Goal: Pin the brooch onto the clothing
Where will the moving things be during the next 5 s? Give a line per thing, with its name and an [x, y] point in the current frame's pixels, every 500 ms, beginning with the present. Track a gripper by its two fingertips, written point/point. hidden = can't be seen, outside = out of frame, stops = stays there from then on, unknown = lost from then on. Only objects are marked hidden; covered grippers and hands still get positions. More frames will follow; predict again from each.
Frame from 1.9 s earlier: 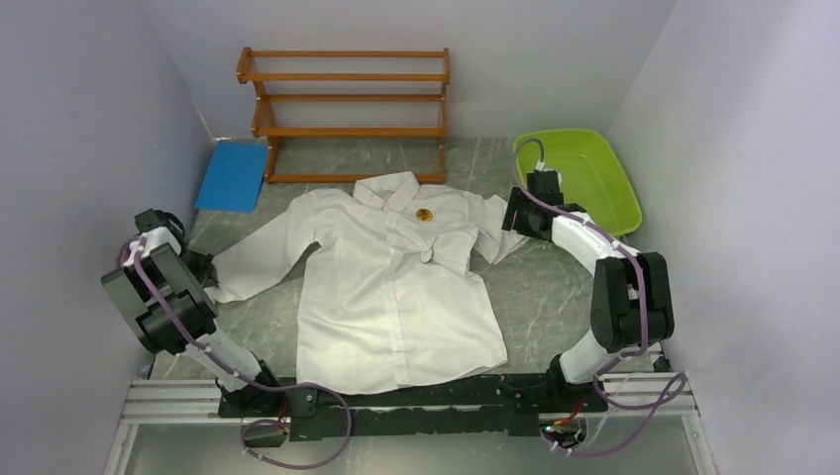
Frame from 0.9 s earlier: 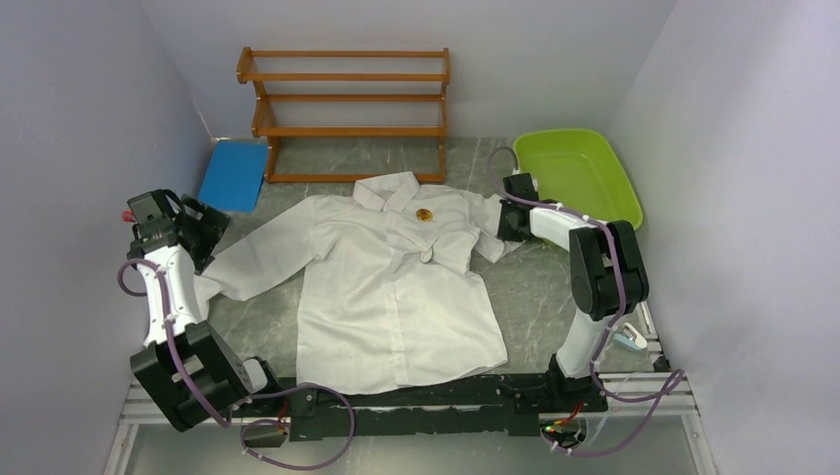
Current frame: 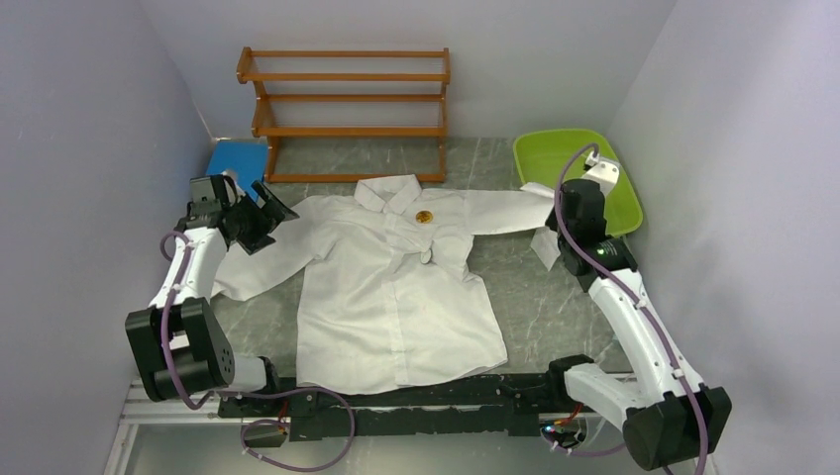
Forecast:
robot's left gripper: [274, 239]/[296, 216] [280, 232]/[305, 215] [325, 203]/[343, 197] [356, 204]/[367, 201] [359, 194]/[360, 194] [337, 203]/[362, 197] [305, 262]/[336, 250] [301, 347]/[327, 326] [326, 336]/[326, 336] [321, 340]/[321, 340] [309, 345]/[309, 345]
robot's right gripper: [564, 207]/[564, 207] [548, 222]/[578, 233] [470, 205]/[494, 205] [441, 213]/[449, 213] [445, 189]/[450, 190] [459, 179]/[484, 183] [485, 260]/[511, 266] [483, 311]/[497, 318] [482, 324]/[483, 325] [487, 332]/[488, 332] [496, 343]/[496, 343]

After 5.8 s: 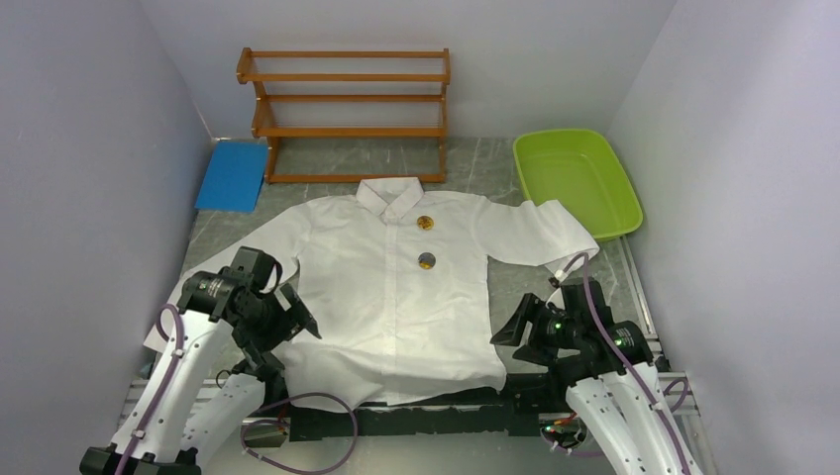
robot's left gripper: [284, 365]/[319, 336] [309, 301]/[341, 282] [322, 274]/[347, 257] [322, 254]/[340, 234] [311, 252]/[334, 230] [275, 224]/[304, 209] [258, 238]/[290, 223] [237, 255]/[269, 237] [238, 257]/[271, 243] [250, 237]/[284, 229] [251, 240]/[285, 232]
robot's right gripper: [493, 339]/[515, 353] [474, 292]/[498, 304] [455, 250]/[481, 258] [451, 226]/[475, 235] [464, 224]/[491, 230] [490, 238]/[523, 240] [509, 244]/[546, 244] [526, 241]/[564, 246] [533, 238]/[571, 243] [534, 235]/[572, 240] [543, 225]/[579, 235]

